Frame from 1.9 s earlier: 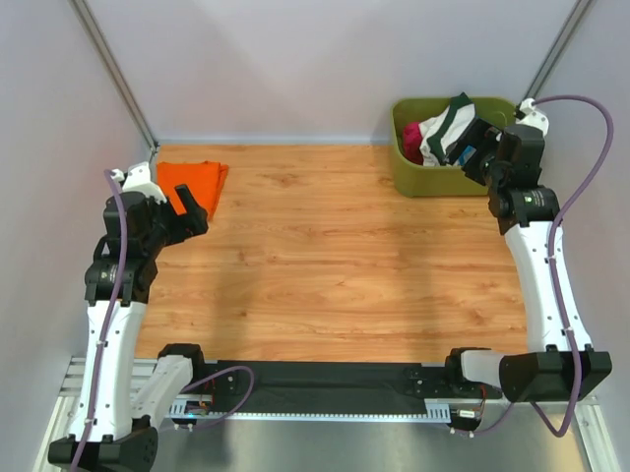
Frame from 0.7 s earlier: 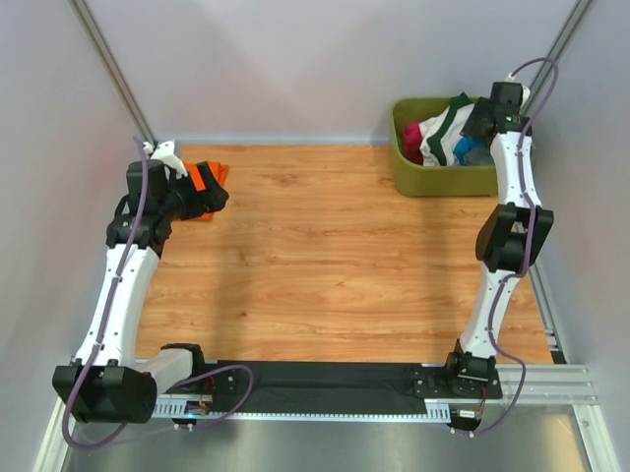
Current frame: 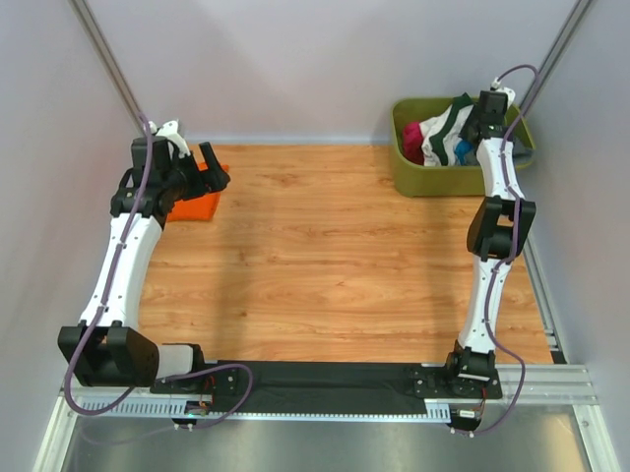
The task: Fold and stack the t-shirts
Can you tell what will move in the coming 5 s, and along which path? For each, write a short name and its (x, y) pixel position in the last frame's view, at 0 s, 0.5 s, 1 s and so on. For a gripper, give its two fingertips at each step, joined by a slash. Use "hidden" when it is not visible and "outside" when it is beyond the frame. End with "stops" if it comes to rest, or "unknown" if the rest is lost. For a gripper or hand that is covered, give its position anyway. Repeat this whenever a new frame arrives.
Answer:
blue t-shirt: (469, 149) (471, 146) (465, 130) (437, 141) (440, 141) (440, 141) (463, 125) (437, 120) (352, 213) (311, 256) (308, 259)
white and green t-shirt: (447, 131) (446, 130) (444, 129) (425, 142) stops
robot's left gripper: (198, 185)/(228, 177) (204, 184)/(233, 177) (205, 181)/(234, 174) (205, 180)/(235, 175) (212, 177)/(240, 171) (212, 174)/(240, 168) (210, 167)/(238, 161) (204, 137)/(234, 136) (181, 168)/(216, 167) (177, 226)/(211, 218) (210, 275)/(238, 261)
robot's right gripper: (470, 134)/(480, 138) (480, 128)/(480, 128) (474, 94)/(474, 94) (414, 115)/(444, 119) (450, 120)/(470, 128) (442, 135)/(442, 135) (466, 78)/(466, 78) outside (305, 201)/(305, 201) (243, 269)/(265, 247) (354, 223)/(380, 222)

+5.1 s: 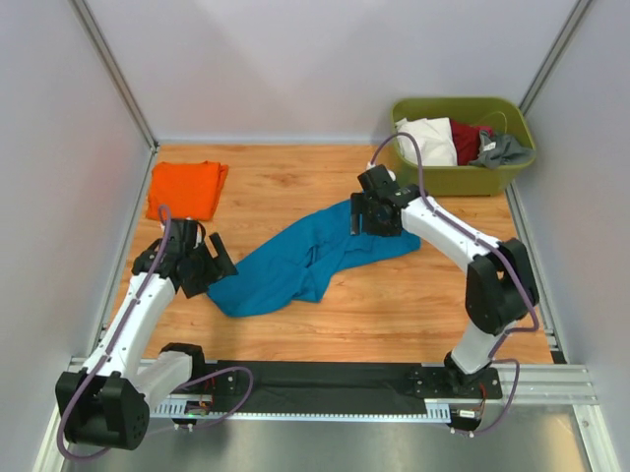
blue t-shirt: (309, 259) (309, 259) (309, 259) (309, 259) (309, 259) (308, 258) (305, 257) (303, 257) (305, 254) (354, 215) (358, 225)
robot's left gripper: (210, 287)/(236, 271) (219, 306)/(237, 288) (233, 293)/(235, 291) (215, 250)/(215, 250) (209, 266)/(218, 257) (218, 285)/(230, 272) (231, 296)/(242, 284) (229, 301)/(237, 292) (226, 274)/(226, 274) (203, 223)/(222, 209) (271, 246)/(289, 234)
robot's right gripper: (356, 233)/(382, 234) (355, 234)/(380, 237) (353, 234)/(376, 236) (359, 231)/(377, 233) (364, 241)/(374, 243) (369, 230)/(369, 230) (369, 220)/(369, 220) (369, 221)/(369, 221) (370, 206)/(370, 206) (383, 153)/(383, 153) (382, 182)/(382, 182)

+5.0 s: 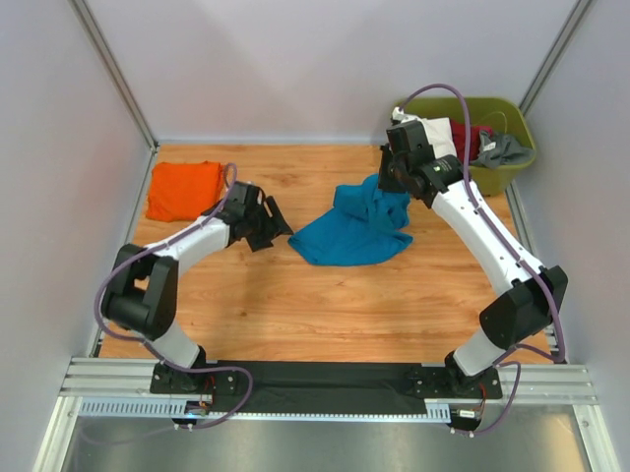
blue t-shirt: (358, 226) (360, 226) (364, 224) (358, 208) (319, 137) (316, 134) (311, 177) (317, 285) (320, 289) (320, 289) (320, 276)
robot's left gripper: (273, 244)/(292, 232) (298, 240)/(313, 230) (296, 243)/(310, 235) (294, 232)/(294, 232) (187, 112)/(187, 112) (154, 104)/(154, 104) (158, 146)/(158, 146) (207, 265)/(207, 265) (214, 273)/(214, 273) (213, 267)/(213, 267) (210, 257)/(210, 257)
robot's right gripper: (382, 183)/(382, 183) (388, 183)/(388, 183) (395, 181)/(395, 181) (405, 173)/(405, 173) (456, 97)/(456, 97) (476, 92)/(476, 92) (452, 155)/(452, 155) (411, 286)/(411, 286) (384, 249)/(412, 254) (391, 287)/(404, 286) (410, 267)/(410, 267)

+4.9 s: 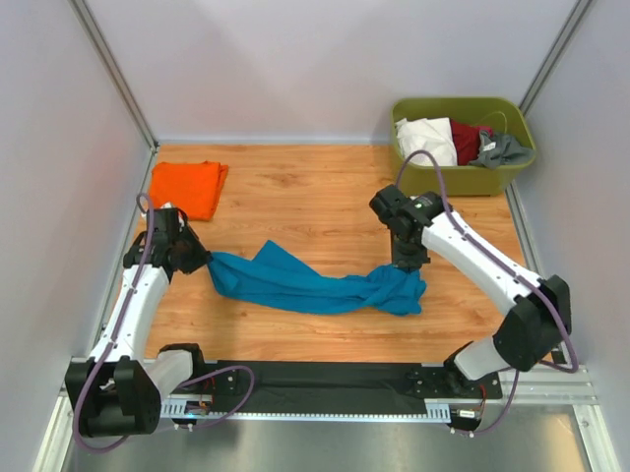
blue t-shirt: (319, 284) (330, 210) (305, 206) (322, 265) (333, 288) (333, 288) (333, 288) (332, 291) (332, 299) (331, 306) (331, 306)
robot's left gripper: (211, 258)/(211, 258) (184, 188)/(184, 188) (149, 140)/(149, 140) (184, 258)/(184, 258) (184, 278)/(184, 278) (188, 289)/(188, 289) (188, 288)/(188, 288) (186, 290)/(186, 290) (180, 281)/(180, 281) (180, 286)/(180, 286) (186, 287)/(189, 283)
robot's right gripper: (409, 270)/(409, 270) (440, 144)/(440, 144) (447, 180)/(447, 180) (414, 317)/(414, 317) (378, 236)/(409, 240) (341, 210)/(364, 211) (355, 225)/(373, 225) (359, 219)/(366, 219) (397, 248)/(397, 248) (397, 303)/(412, 306) (352, 218)/(370, 223)

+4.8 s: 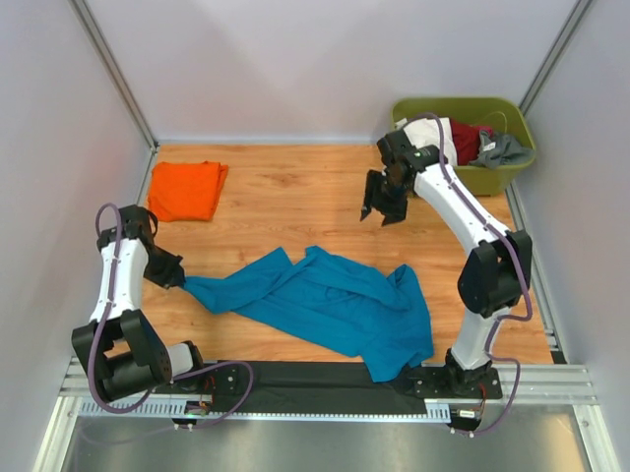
blue t-shirt: (331, 306) (331, 306) (331, 306) (331, 306) (331, 306) (330, 305) (325, 303) (314, 271) (319, 180) (321, 204) (317, 272)
robot's left gripper: (184, 283)/(184, 283) (187, 312)/(203, 285) (185, 337)/(199, 309) (188, 335)/(197, 310) (192, 321)/(192, 320) (182, 285)/(182, 285) (179, 275)/(179, 275) (165, 220)/(165, 220) (134, 119)/(134, 119) (175, 237)/(175, 237) (188, 279)/(188, 279)
robot's right gripper: (363, 221)/(382, 226) (354, 234)/(371, 239) (355, 240)/(372, 244) (363, 232)/(380, 237) (364, 229)/(380, 235) (364, 237)/(379, 243) (362, 267)/(374, 272) (367, 206)/(367, 206) (429, 80)/(429, 80) (399, 243)/(399, 243) (383, 286)/(405, 291)

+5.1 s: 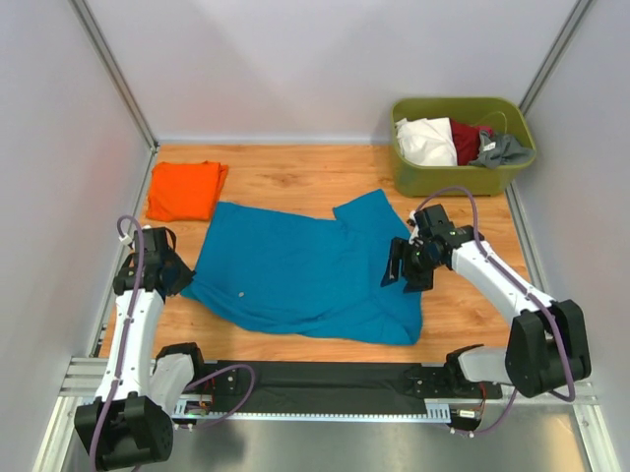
blue t-shirt: (317, 272) (317, 272) (317, 272) (316, 270) (310, 258) (308, 251) (309, 252) stops
robot's left gripper: (189, 280)/(189, 280) (188, 280)/(188, 280) (188, 278)/(188, 278) (188, 278)/(188, 278) (188, 269)/(188, 269) (191, 266)/(191, 266) stops
robot's right gripper: (382, 285)/(402, 290) (370, 304)/(388, 308) (365, 298)/(382, 301) (368, 299)/(368, 299) (385, 247)/(386, 247) (372, 272)/(398, 276) (375, 288)/(378, 288) (380, 312)/(391, 313) (379, 267)/(396, 270) (378, 280)/(391, 281) (378, 285)/(388, 285)

